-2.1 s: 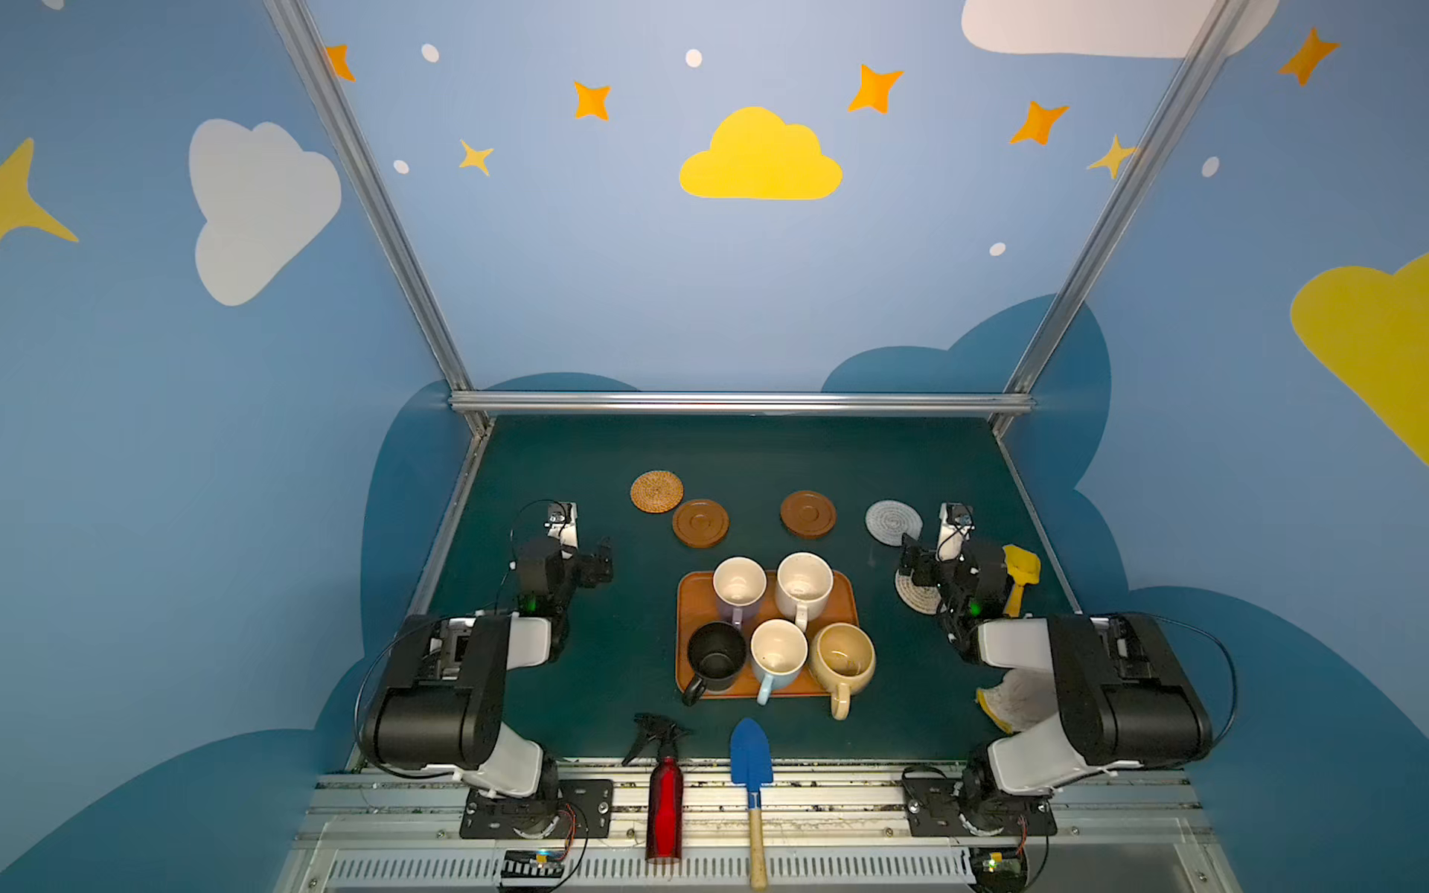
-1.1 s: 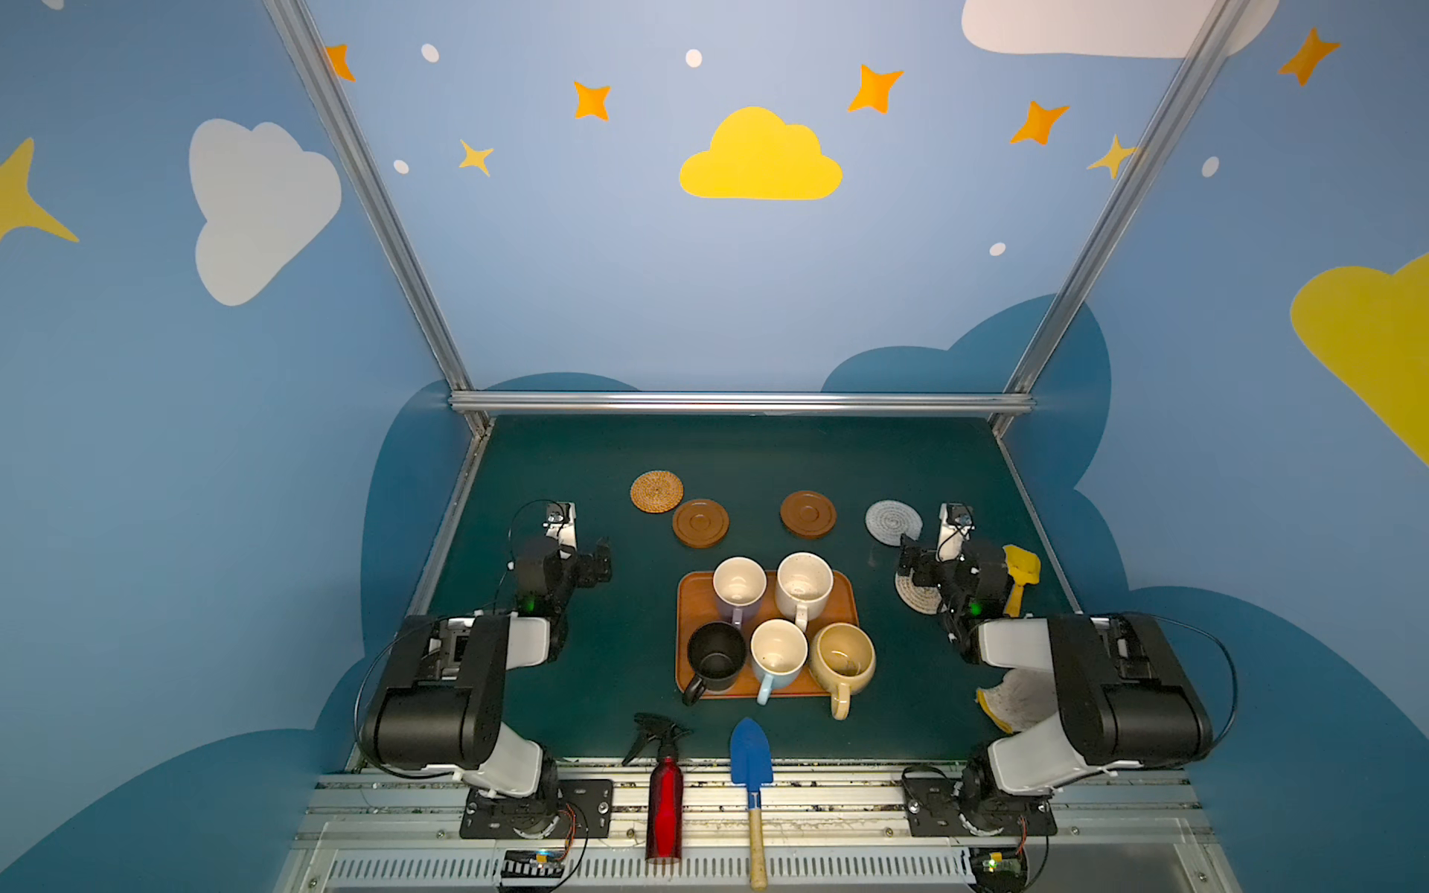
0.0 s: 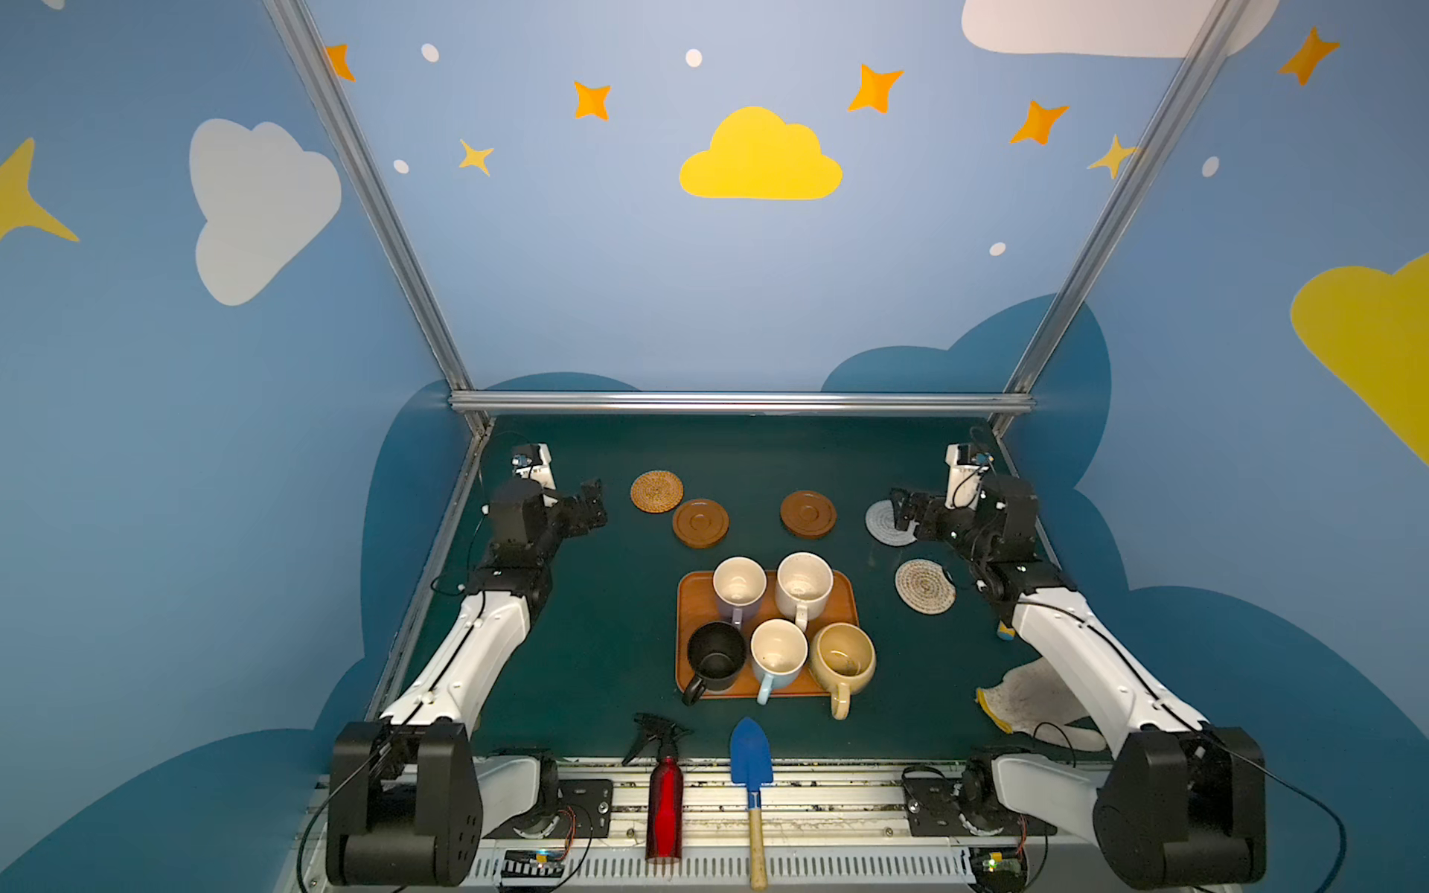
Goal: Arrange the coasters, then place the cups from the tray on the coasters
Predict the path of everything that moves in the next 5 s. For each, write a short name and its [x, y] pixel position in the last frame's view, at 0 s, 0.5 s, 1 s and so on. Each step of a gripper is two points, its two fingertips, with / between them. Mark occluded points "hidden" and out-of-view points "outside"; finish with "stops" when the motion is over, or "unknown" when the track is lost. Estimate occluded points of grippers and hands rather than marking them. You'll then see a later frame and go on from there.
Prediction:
tan woven coaster: [656, 491] [656, 491] [656, 491] [656, 491] [650, 496] [634, 518] stops
robot's left gripper: [544, 493]/[597, 483] [605, 474]/[651, 468] [639, 477]/[667, 479] [648, 481]/[677, 485] [647, 492]/[676, 496] [630, 516]/[658, 514] [626, 526]/[656, 523] [623, 516]/[666, 515] [676, 503]/[708, 507] [667, 518]/[695, 525] [669, 522]/[695, 528]
robot's right gripper: [892, 486]/[941, 489] [813, 487]/[855, 486] [758, 495]/[798, 491] [750, 499]/[787, 495] [748, 503]/[783, 499] [740, 508]/[774, 504] [731, 505]/[766, 500] [744, 506]/[783, 501] [791, 498]/[830, 500] [807, 498]/[842, 502] [806, 504]/[836, 508]

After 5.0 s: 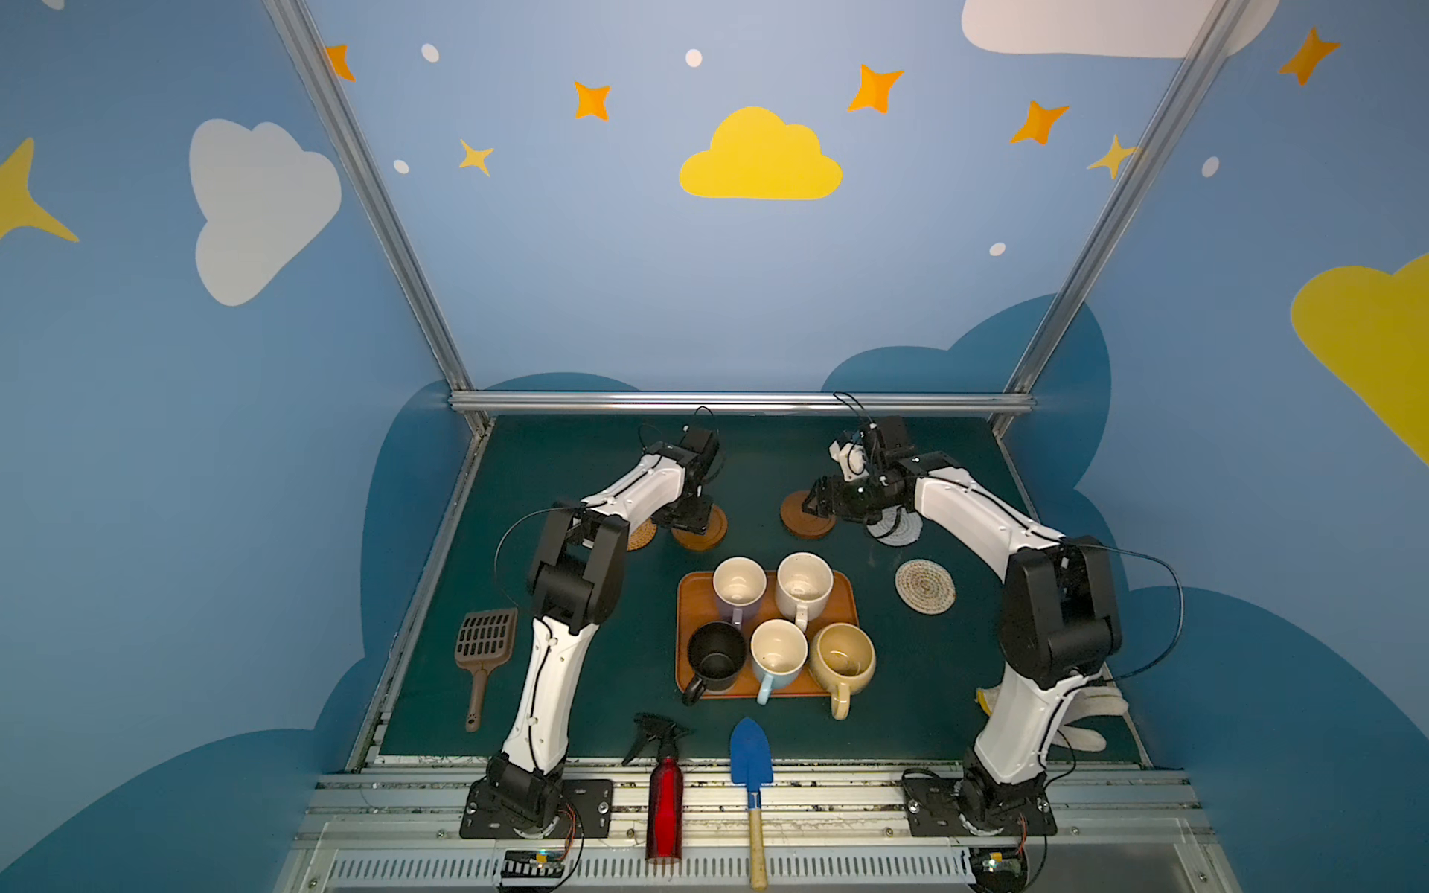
brown wooden coaster: [808, 513] [808, 513] [808, 513] [796, 522] [783, 529] stops
robot's left gripper: [669, 522]/[695, 528] [669, 522]/[696, 528] [668, 517]/[697, 522] [679, 505]/[714, 504] [690, 500]/[725, 496] [690, 502]/[728, 497] [691, 484]/[739, 477] [775, 492]/[823, 496] [796, 495]/[845, 505] [792, 503]/[840, 514] [778, 508]/[827, 518]
robot's right gripper: [806, 504]/[836, 508] [820, 509]/[850, 512] [820, 516]/[845, 517] [809, 519]/[826, 517] [790, 523]/[807, 521] [786, 520]/[806, 518] [799, 480]/[840, 481] [875, 490]/[917, 496] [900, 512]/[939, 520] [895, 511]/[928, 517] [887, 514]/[914, 517]

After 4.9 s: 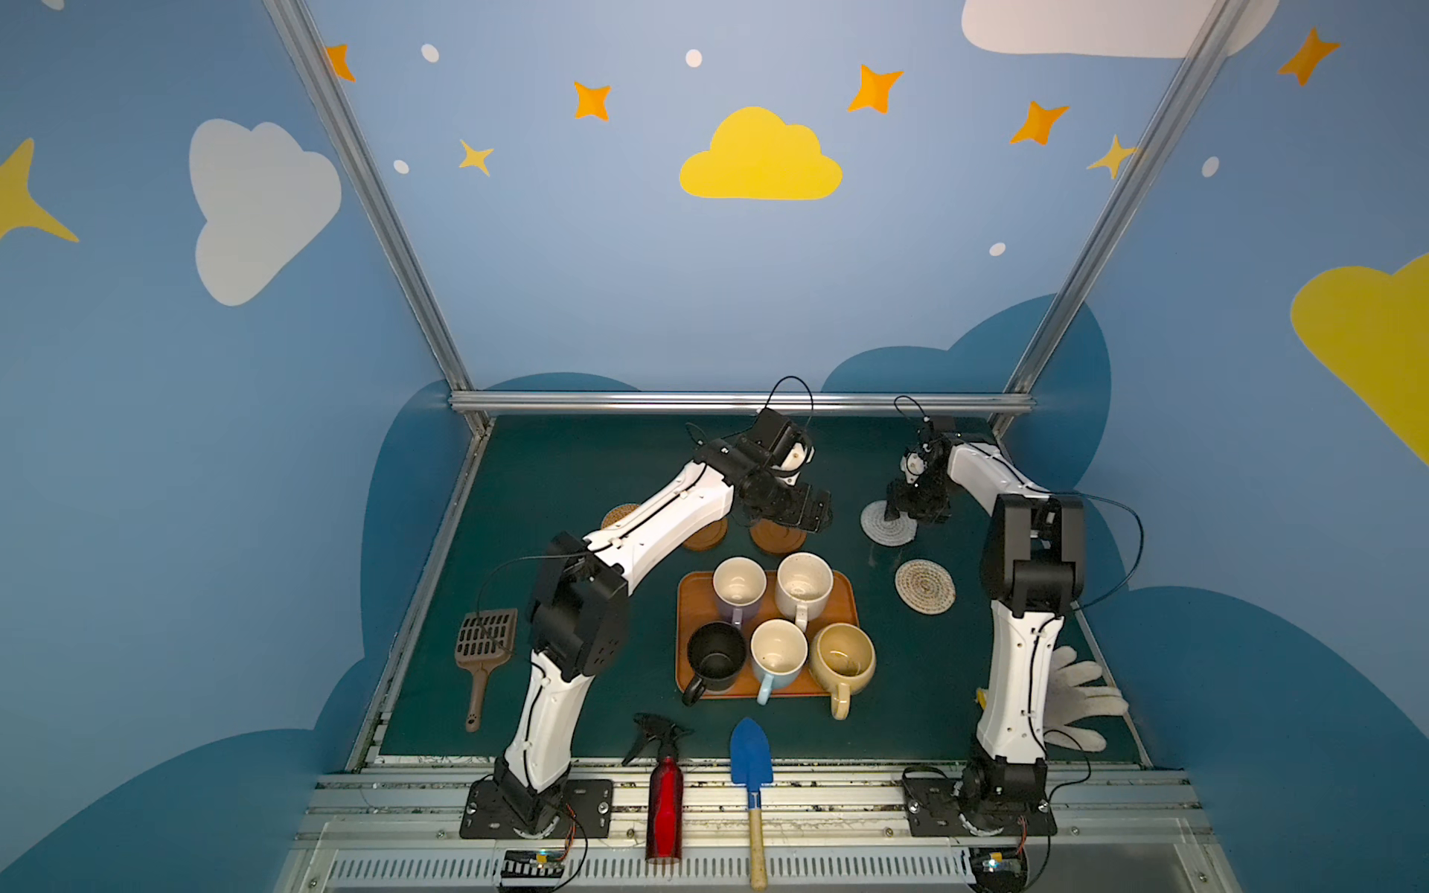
blue-grey coaster: [889, 522] [865, 529] [854, 531] stops
cream patterned coaster: [924, 587] [924, 587] [924, 587] [924, 587] [924, 587] [924, 587] [924, 587] [924, 586] [921, 579] [918, 560] [915, 544]
robot's left gripper: [780, 509]/[828, 519] [762, 505]/[812, 511] [761, 502]/[811, 506] [760, 503]/[811, 507] [760, 501]/[811, 505] [804, 495]/[857, 514] [830, 528]/[882, 557] [826, 525]/[879, 553] [828, 527]/[879, 554] [809, 532]/[861, 559] [799, 520]/[851, 544]
robot's right gripper: [889, 514]/[917, 517] [866, 520]/[892, 520] [856, 525]/[883, 526] [851, 523]/[879, 525] [863, 490]/[902, 492] [922, 512]/[976, 528] [907, 576]/[951, 599] [913, 589]/[950, 612] [921, 590]/[947, 604] [921, 570]/[943, 582] [923, 543]/[944, 555]

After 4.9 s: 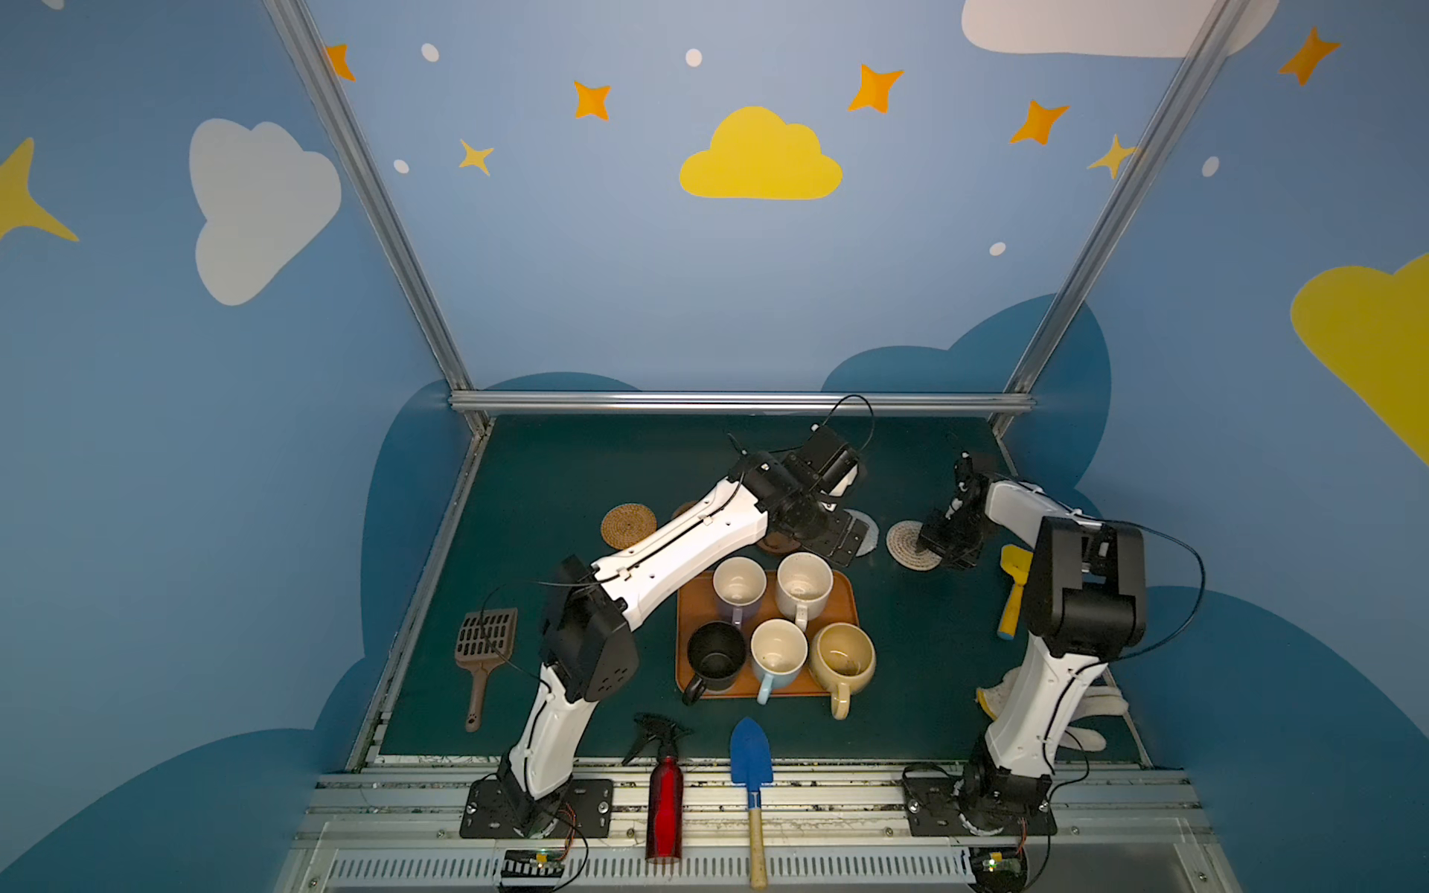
robot's left gripper: [800, 521]/[852, 546] [793, 518]/[845, 540] [787, 510]/[839, 530] [785, 517]/[838, 536] [781, 518]/[834, 537] [775, 517]/[828, 535] [735, 513]/[791, 526] [684, 589]/[731, 594] [709, 594]/[746, 598] [714, 606]/[748, 612] [716, 613]/[745, 619]
robot's right gripper: [923, 547]/[944, 559] [922, 531]/[943, 543] [923, 523]/[947, 535] [885, 546]/[901, 555] [890, 546]/[903, 554] [879, 553]/[890, 558] [870, 532]/[909, 548] [864, 550]/[906, 561] [851, 567]/[890, 579] [848, 563]/[886, 576] [834, 565]/[869, 576]

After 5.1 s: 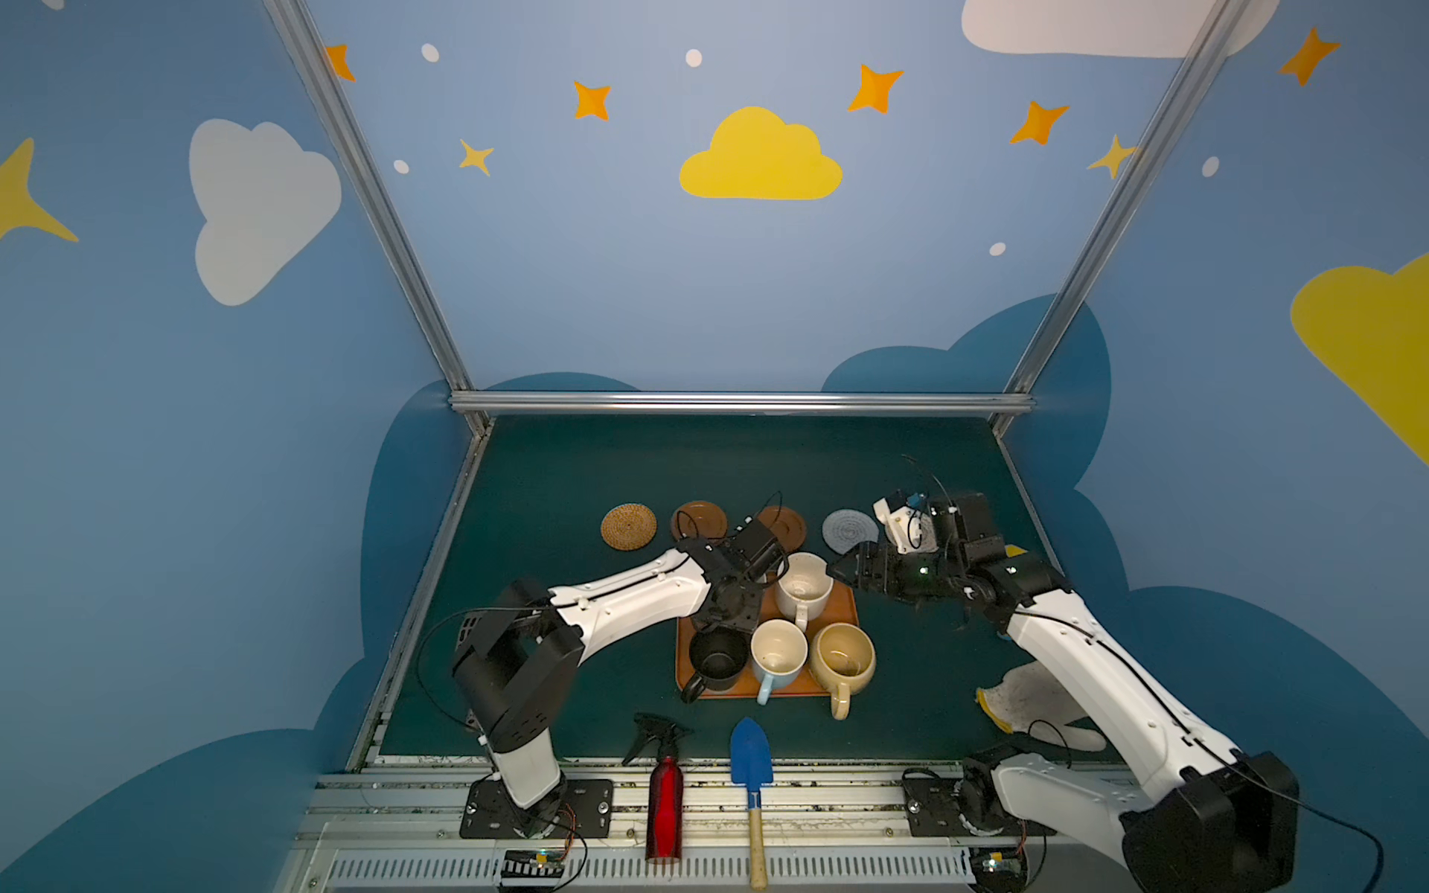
lavender mug: [739, 589] [739, 589] [739, 589] [739, 589] [736, 587] [727, 577] [709, 556] [666, 526] [625, 498] stops
robot's left gripper: [720, 612]/[747, 618] [727, 610]/[746, 615] [731, 610]/[740, 612] [730, 609]/[736, 610] [727, 607]/[733, 609] [719, 602]/[725, 603] [703, 576]/[709, 577] [655, 541]/[662, 541] [624, 520]/[631, 519] stops
robot's right gripper: [828, 566]/[862, 575] [823, 572]/[856, 577] [815, 574]/[846, 576] [807, 579]/[838, 580] [806, 577]/[837, 577] [804, 577]/[836, 576] [784, 567]/[816, 564] [726, 529]/[761, 524] [690, 513]/[724, 511] stops

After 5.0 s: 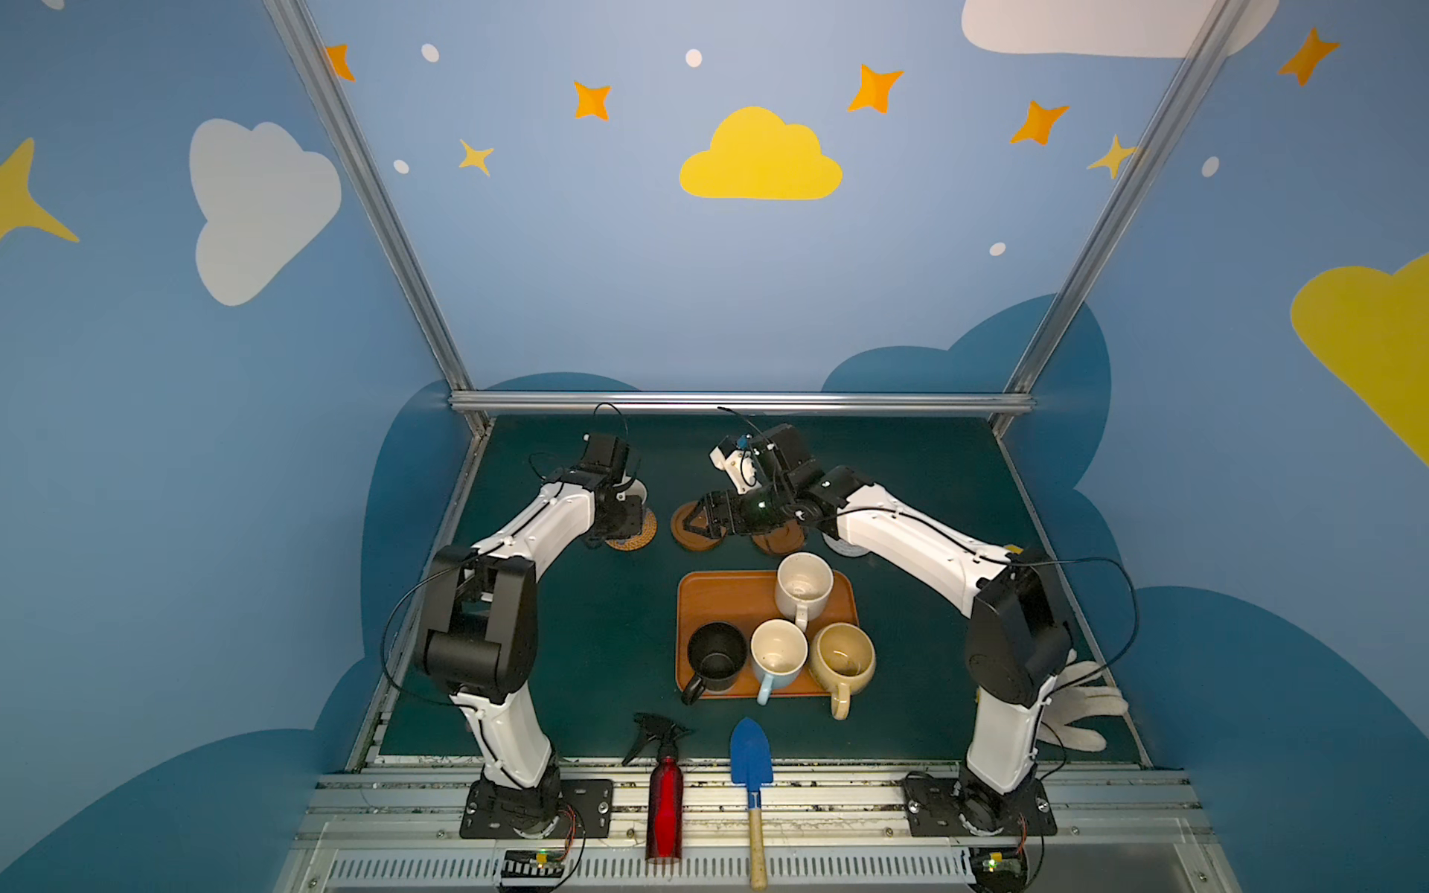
robot's left gripper: [619, 527]/[624, 526] [622, 527]/[627, 527] [619, 528]/[631, 527] [593, 527]/[644, 523] [619, 509]/[674, 505] [700, 582]/[753, 584] [723, 585]/[775, 586] [722, 591]/[774, 593] [722, 592]/[774, 594] [722, 596]/[773, 598] [713, 583]/[764, 583]
robot's right gripper: [685, 523]/[719, 520] [689, 530]/[722, 526] [689, 531]/[723, 527] [694, 528]/[730, 523] [760, 521]/[802, 518] [819, 598]/[859, 598] [798, 606]/[832, 605] [795, 609]/[822, 609] [798, 609]/[817, 609] stops

